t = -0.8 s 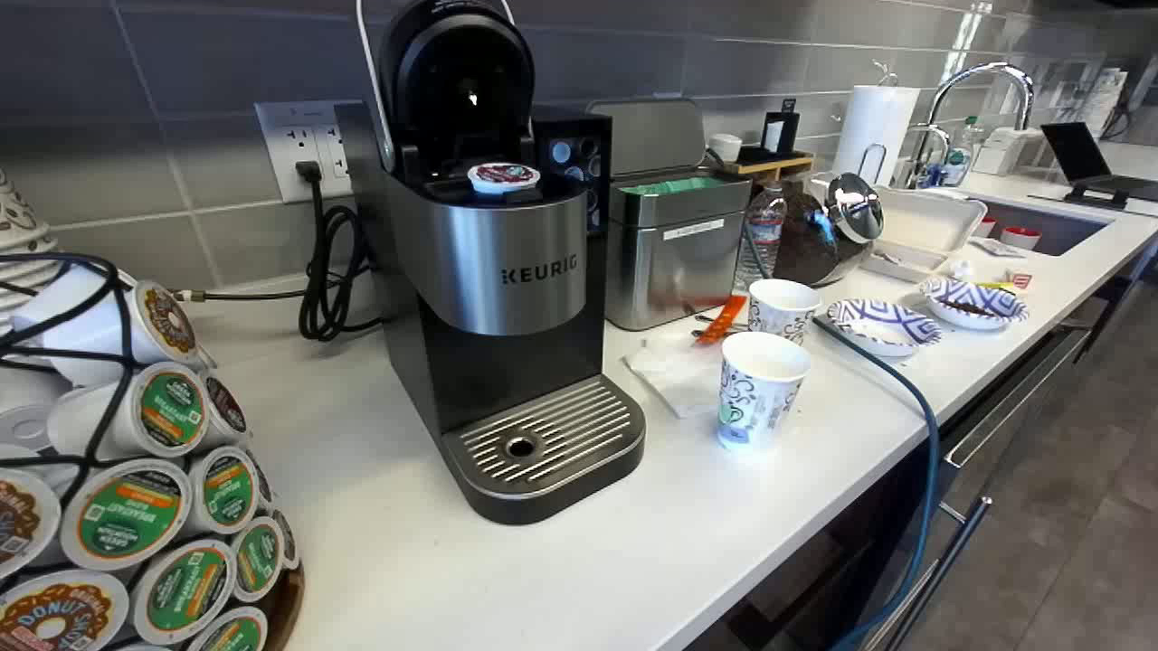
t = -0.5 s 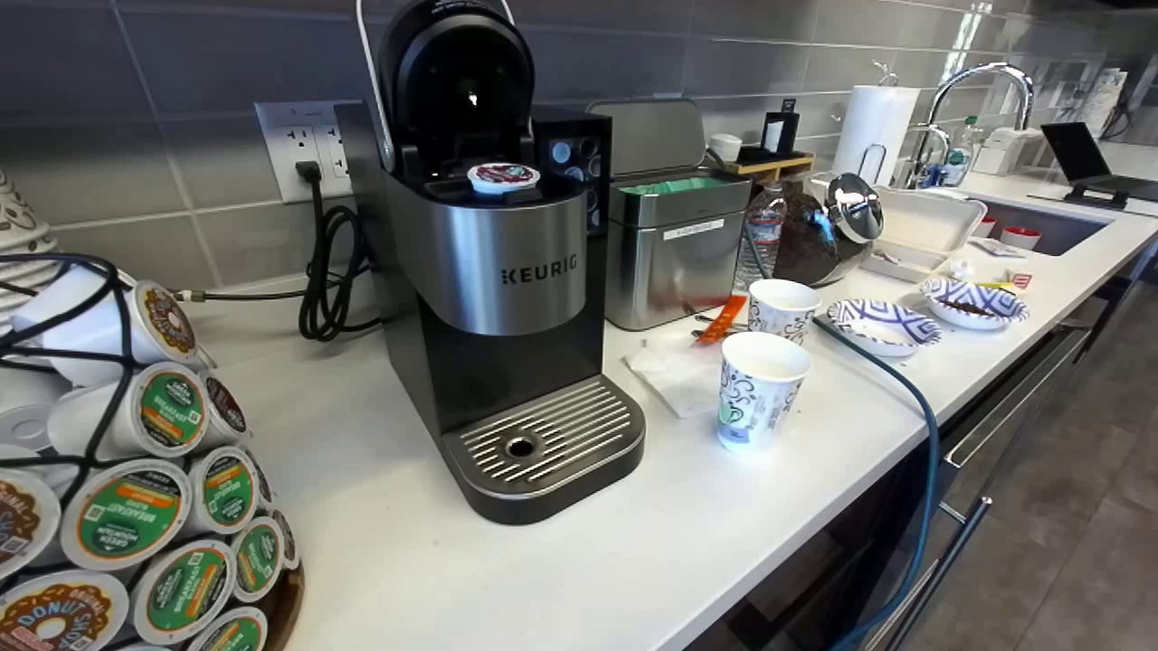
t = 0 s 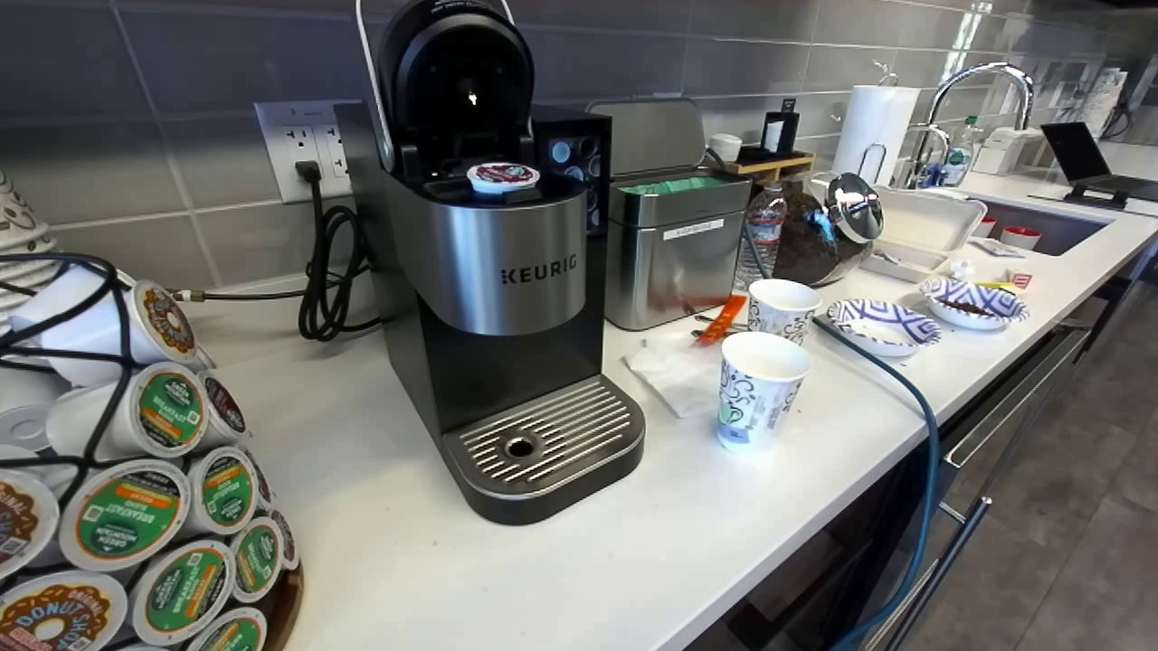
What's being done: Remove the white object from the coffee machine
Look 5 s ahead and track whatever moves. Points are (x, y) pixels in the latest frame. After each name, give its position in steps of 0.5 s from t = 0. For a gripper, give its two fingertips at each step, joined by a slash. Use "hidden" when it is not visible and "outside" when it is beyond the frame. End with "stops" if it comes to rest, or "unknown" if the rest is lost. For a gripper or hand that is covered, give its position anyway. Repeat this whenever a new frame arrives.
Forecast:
black robot gripper: outside (1047, 342)/(1069, 324) (847, 259)/(874, 246) (767, 214)/(826, 197) (687, 176)/(777, 155) (606, 182)/(717, 161) (532, 171)/(658, 153) (475, 171)/(605, 155) (442, 190)/(573, 173) (425, 193)/(563, 175) (440, 191)/(552, 176)

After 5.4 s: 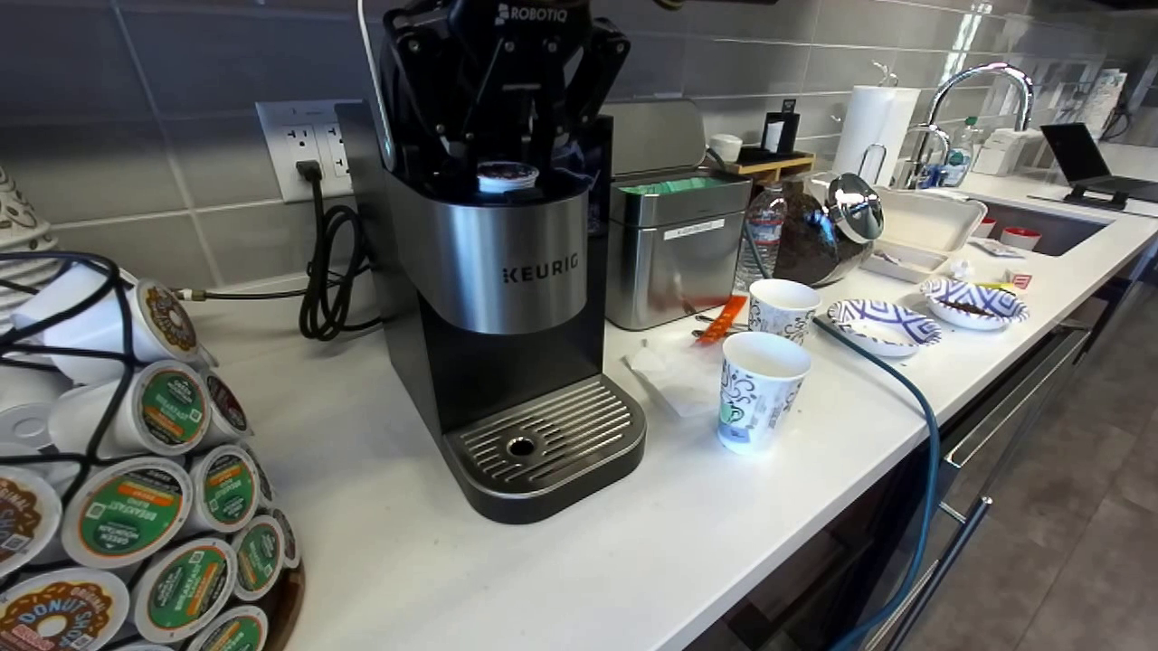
white coffee pod: (508, 197) (506, 142) (615, 22) (699, 6) (674, 24) (625, 46) (600, 36) (586, 51) (564, 83) (555, 87) (555, 87)
black robot gripper: (469, 186)/(541, 177) (466, 124)/(544, 116) outside outside outside (584, 25)/(631, 31) (583, 25)/(630, 31) (559, 56)/(592, 51) (545, 55)/(580, 50) outside outside

